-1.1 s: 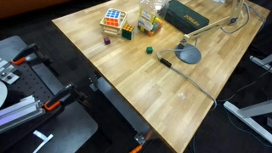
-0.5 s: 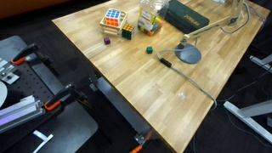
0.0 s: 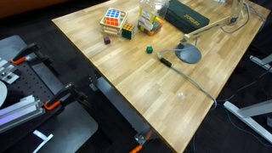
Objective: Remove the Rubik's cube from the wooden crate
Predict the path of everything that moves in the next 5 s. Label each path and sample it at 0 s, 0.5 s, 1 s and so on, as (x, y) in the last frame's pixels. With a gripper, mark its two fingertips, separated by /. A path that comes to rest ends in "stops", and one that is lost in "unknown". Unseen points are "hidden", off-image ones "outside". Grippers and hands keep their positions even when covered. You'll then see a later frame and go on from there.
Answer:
black robot gripper: outside outside outside outside outside outside outside outside outside (100, 0)/(117, 4) (101, 4)/(119, 9)

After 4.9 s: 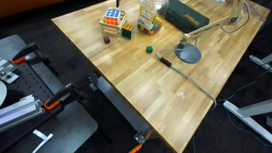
large white Rubik's cube: (113, 17) (113, 17) (113, 17) (113, 18) (113, 16) (114, 12) (114, 17) (113, 22) (113, 27) (113, 31) (112, 36)
black robot gripper: (100, 1)/(118, 7) (103, 10)/(121, 15) (104, 11)/(121, 16) (104, 12)/(120, 17) (106, 12)/(119, 16) (107, 7)/(120, 11) (108, 10)/(118, 16) (108, 14)/(116, 21) (109, 17)/(114, 26) (109, 22)/(113, 31) (108, 27)/(112, 36)

